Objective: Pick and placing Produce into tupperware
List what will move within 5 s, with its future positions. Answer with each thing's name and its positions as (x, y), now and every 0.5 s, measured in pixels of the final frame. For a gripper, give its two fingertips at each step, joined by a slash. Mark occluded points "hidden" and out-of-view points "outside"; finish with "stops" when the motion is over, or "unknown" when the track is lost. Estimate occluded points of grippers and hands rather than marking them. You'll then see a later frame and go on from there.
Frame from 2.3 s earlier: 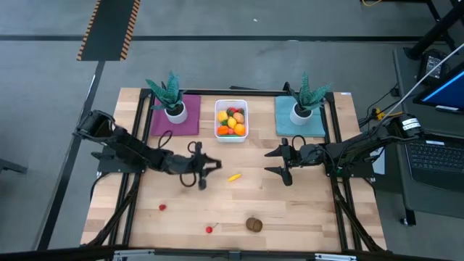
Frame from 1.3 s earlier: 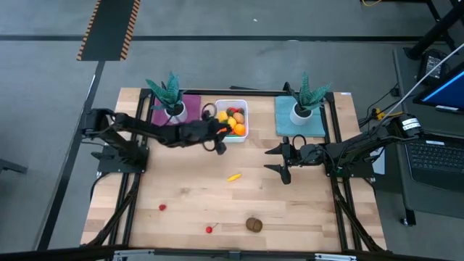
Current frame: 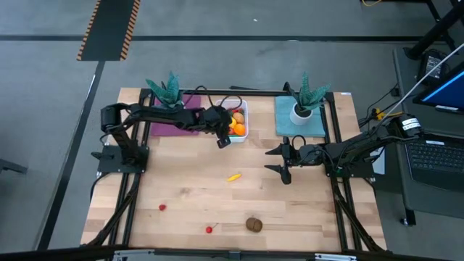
robot's left gripper: (229, 126)/(230, 130) (230, 123)/(233, 130) (228, 136)/(229, 143) (204, 157)/(204, 166) (198, 164)/(197, 172) stops
robot's right gripper: (265, 166)/(265, 154) (265, 166)/(266, 154) (265, 166)/(265, 154) (261, 166)/(262, 154) (248, 175)/(247, 162) (246, 180)/(243, 167) (245, 182)/(243, 169) (242, 185)/(240, 173) stops

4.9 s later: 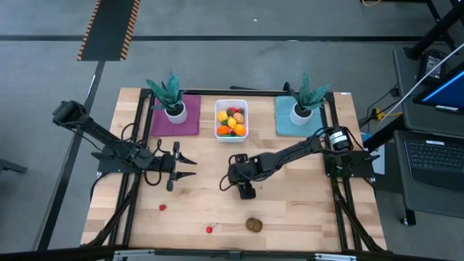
small yellow banana: hidden hidden hidden hidden (245, 157) (251, 149) (258, 140) (256, 131) (250, 122) (234, 109) (233, 113)
robot's left gripper: (197, 165)/(196, 173) (197, 165)/(196, 173) (197, 165)/(196, 173) (197, 165)/(196, 173) (198, 161)/(198, 170) (199, 159)/(198, 168) (199, 154)/(200, 162) (200, 145)/(201, 152) stops
robot's right gripper: (238, 185)/(237, 174) (239, 182)/(238, 179) (237, 180)/(237, 180) (238, 171)/(238, 171) (245, 159)/(245, 159) (255, 153)/(255, 153) (258, 144)/(258, 144) (259, 135)/(259, 135) (250, 123)/(250, 123) (233, 110)/(233, 110) (232, 117)/(232, 117)

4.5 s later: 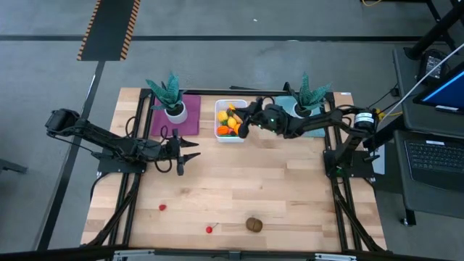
small yellow banana: (234, 109) (233, 113) (236, 116) (233, 119) (230, 122) (228, 124) stops
robot's left gripper: (199, 145)/(201, 153) (199, 145)/(201, 153) (199, 145)/(201, 153) (199, 145)/(201, 153) (199, 145)/(201, 153) (199, 145)/(201, 153) (199, 145)/(201, 153) (199, 146)/(201, 154) (199, 162)/(198, 170) (195, 178)/(192, 186) (177, 185)/(176, 193)
robot's right gripper: (233, 110)/(233, 110) (232, 117)/(232, 117) (238, 120)/(238, 120) (237, 119)/(237, 119) (232, 123)/(232, 123) (231, 123)/(231, 123) (230, 124)/(232, 121) (236, 123)/(237, 118) (246, 142)/(247, 137) (251, 152)/(251, 146) (251, 155)/(251, 149)

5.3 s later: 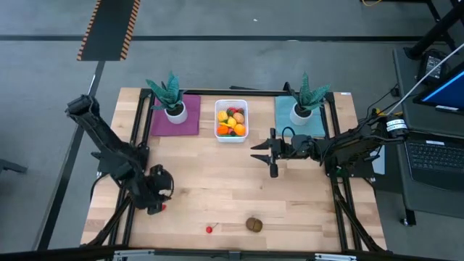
robot's left gripper: (171, 190)/(171, 198) (162, 211)/(163, 220) (159, 212)/(161, 221) (160, 214)/(162, 223) (163, 206)/(165, 214) (162, 205)/(164, 212) (163, 203)/(165, 211) (164, 204)/(165, 209) (164, 204)/(165, 208) (165, 205)/(166, 209) (173, 203)/(174, 207)
robot's right gripper: (251, 155)/(251, 149) (251, 162)/(251, 155) (252, 165)/(252, 158) (252, 165)/(252, 159) (252, 165)/(252, 159) (253, 171)/(252, 165) stops

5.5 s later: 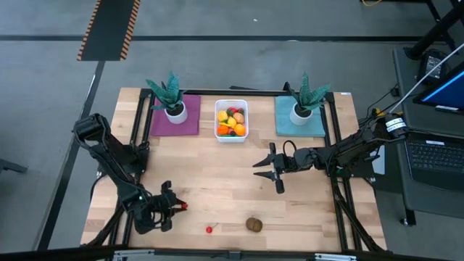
red strawberry: (184, 206) (192, 203) (204, 190) (217, 166) (222, 148) (224, 141) (226, 133) (227, 129) stops
robot's left gripper: (187, 205)/(187, 209) (193, 202)/(192, 206) (207, 192)/(207, 196) (220, 164)/(221, 168) (223, 143)/(224, 147) (225, 140)/(226, 143) (228, 131)/(229, 134) (224, 129)/(225, 132) (226, 128)/(226, 131) (228, 126)/(229, 132) (228, 126)/(230, 133)
robot's right gripper: (254, 174)/(253, 167) (254, 174)/(253, 167) (254, 174)/(253, 167) (253, 164)/(253, 158) (253, 158)/(254, 152) (253, 159)/(254, 153) (254, 160)/(255, 154) stops

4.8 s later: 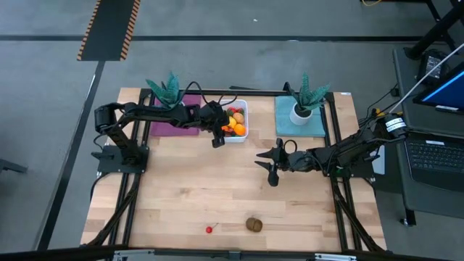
robot's left gripper: (228, 125)/(229, 133) (226, 129)/(227, 136) (211, 124)/(212, 132) (193, 140)/(194, 148) (190, 149)/(191, 157) (190, 155)/(190, 164) (194, 161)/(194, 170) (193, 166)/(193, 174) stops
robot's right gripper: (255, 162)/(256, 156) (255, 162)/(257, 156) (254, 166)/(258, 151) (251, 176)/(253, 158) (257, 193)/(259, 173) (256, 206)/(260, 187) (251, 226)/(255, 207) (249, 234)/(254, 215) (250, 235)/(255, 216) (250, 230)/(255, 212) (251, 228)/(256, 211)

